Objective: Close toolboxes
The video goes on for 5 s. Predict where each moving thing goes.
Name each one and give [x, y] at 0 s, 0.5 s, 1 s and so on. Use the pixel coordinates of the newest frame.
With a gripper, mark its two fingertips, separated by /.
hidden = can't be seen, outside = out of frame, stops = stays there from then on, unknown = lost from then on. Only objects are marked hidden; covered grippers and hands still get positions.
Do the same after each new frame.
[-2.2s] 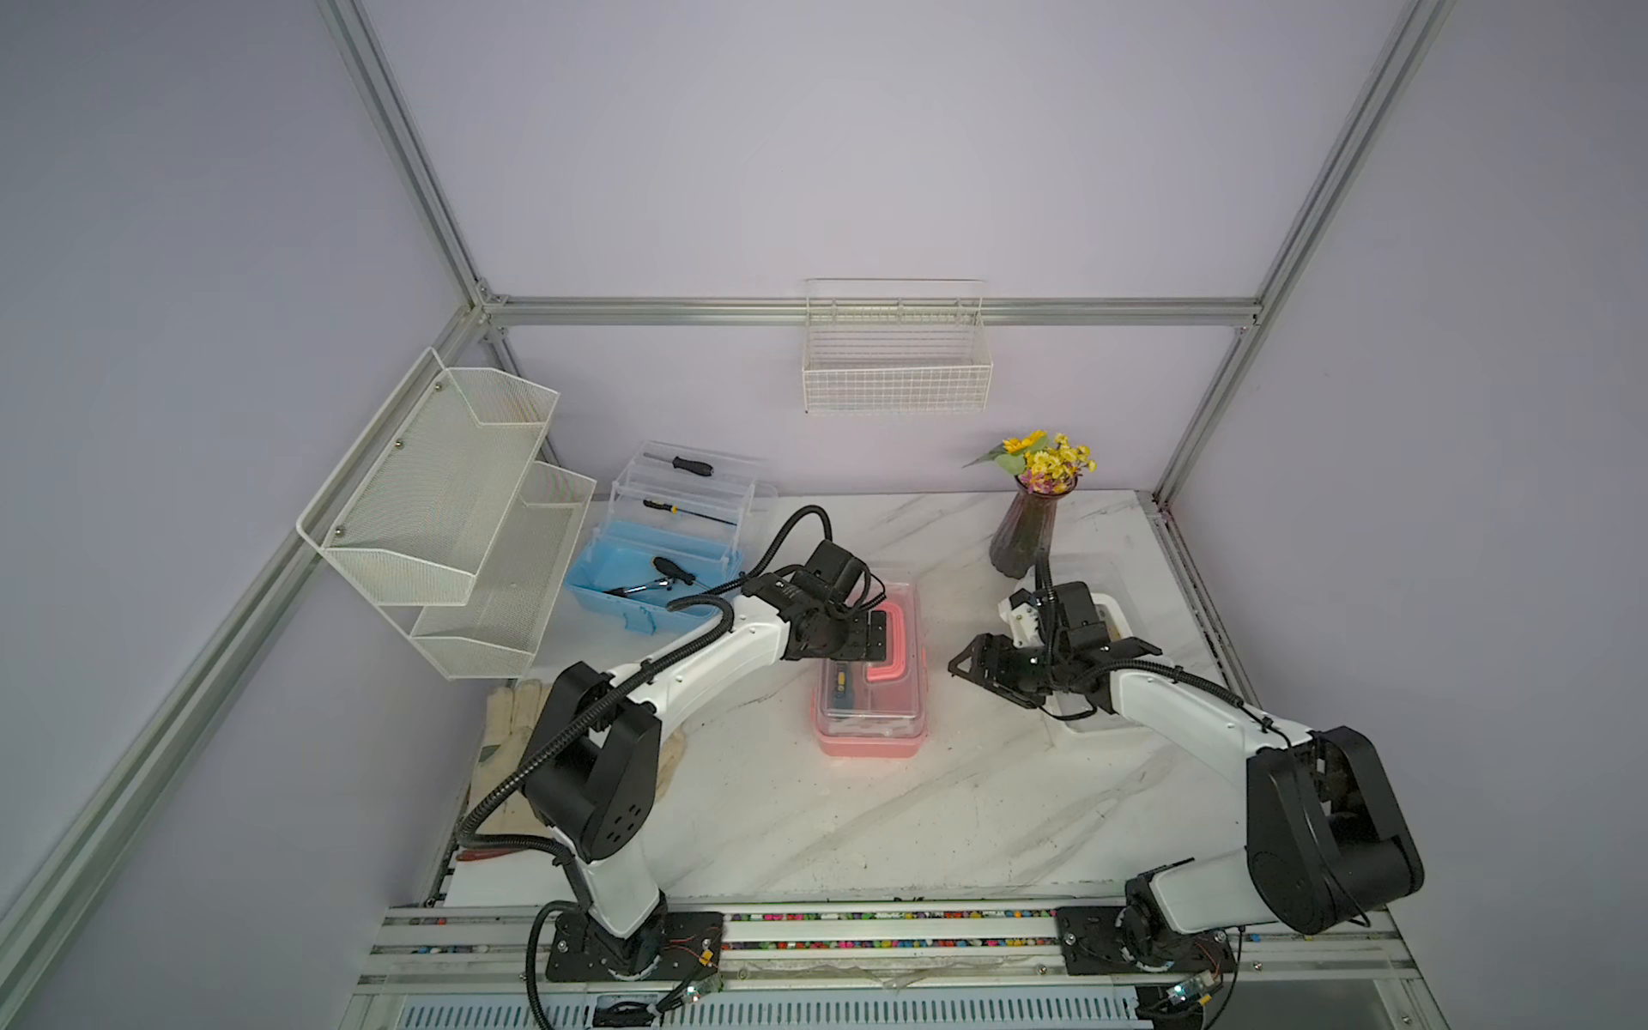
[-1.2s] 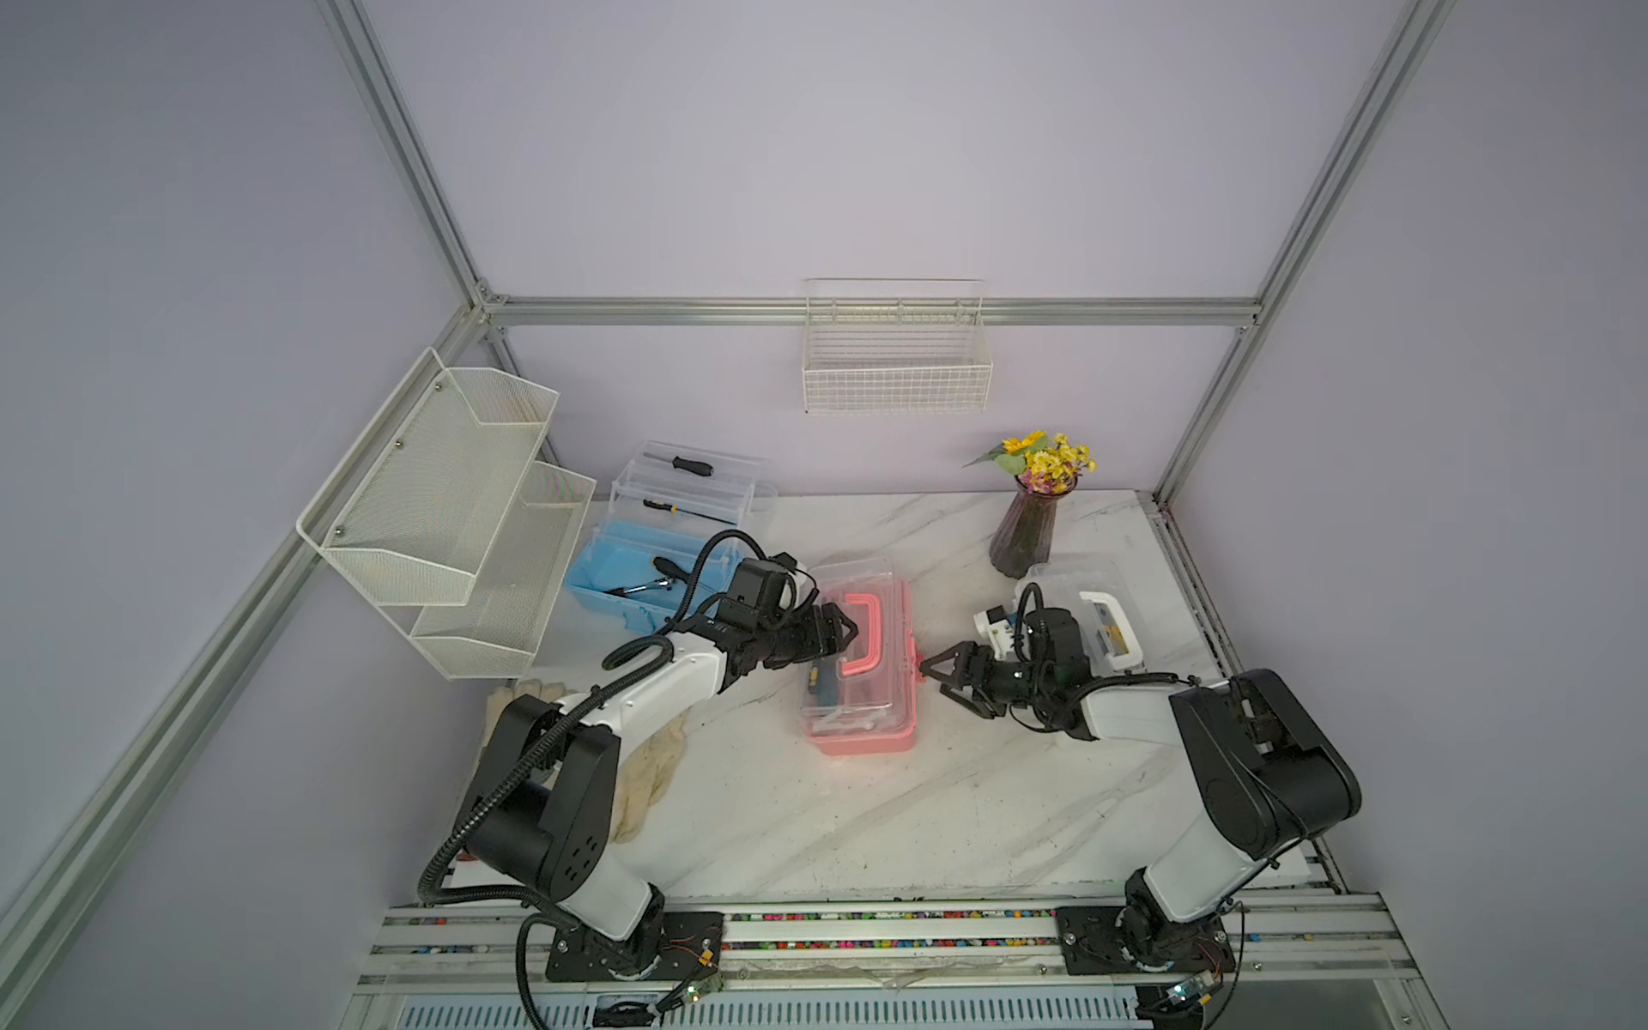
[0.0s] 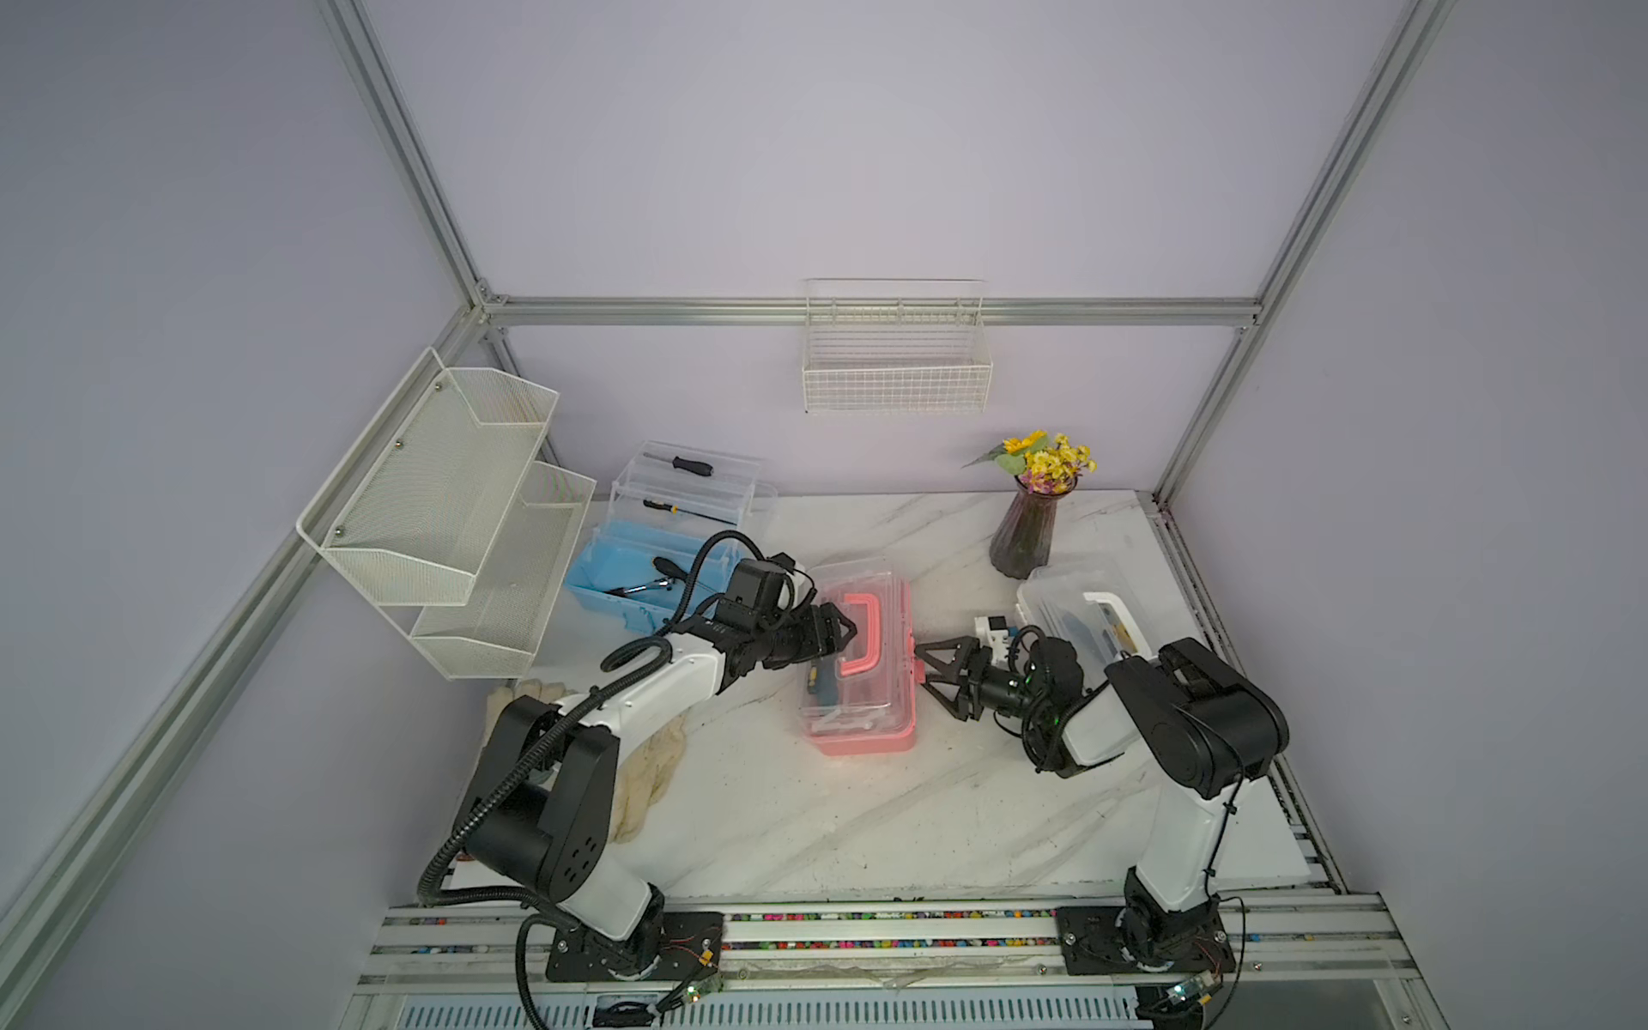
robot's right gripper: [917, 650]/[921, 680] [925, 644]/[933, 671] [924, 645]/[935, 671] [923, 637]/[934, 661] [917, 640]/[930, 665] [910, 635]/[922, 661] [911, 630]/[924, 655] [918, 638]/[937, 665] [925, 638]/[949, 657] [914, 650]/[940, 666] [922, 649]/[953, 661]

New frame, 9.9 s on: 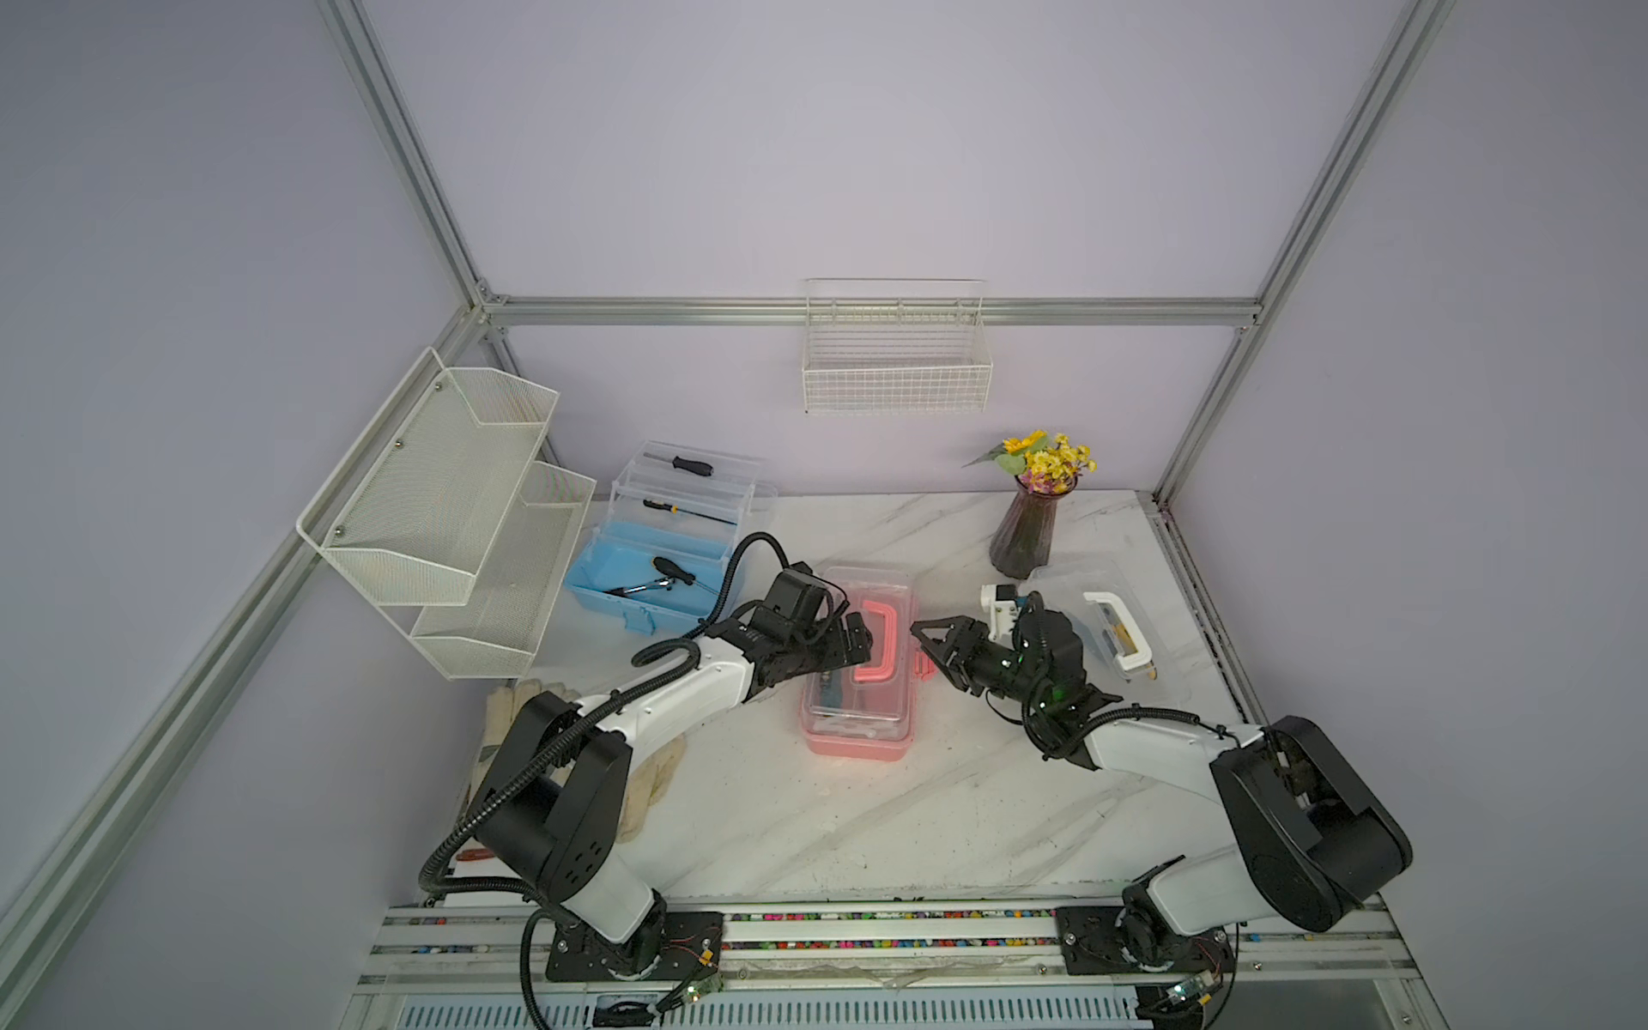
robot's right gripper: [914, 626]/[924, 644] [927, 621]/[943, 648] [931, 643]/[951, 677] [921, 645]/[933, 680] [906, 644]/[913, 679] [914, 638]/[924, 668] [907, 639]/[917, 668] [909, 631]/[922, 658] stops

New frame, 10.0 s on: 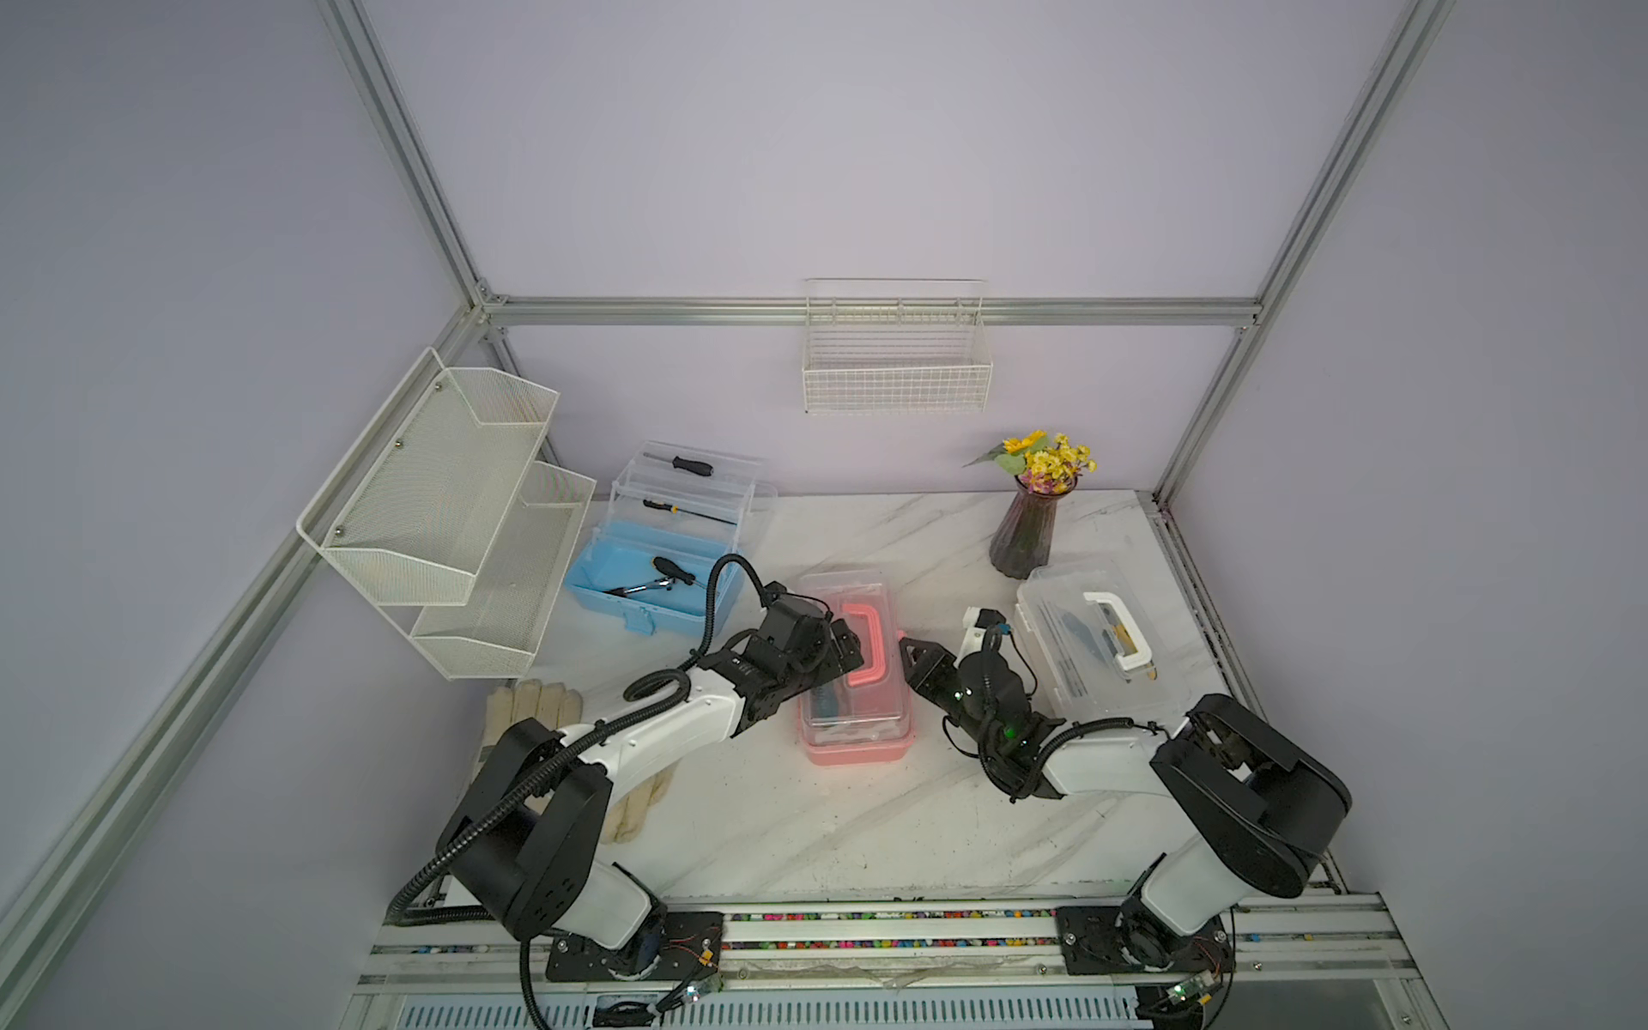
robot's right gripper: [898, 650]/[911, 659] [891, 667]/[906, 676] [918, 674]/[935, 689] [951, 674]/[965, 693] [930, 682]/[948, 701] [922, 672]/[934, 705] [918, 656]/[922, 691] [916, 656]/[918, 691] [913, 656]/[934, 688] [900, 658]/[926, 681] [881, 655]/[914, 670]

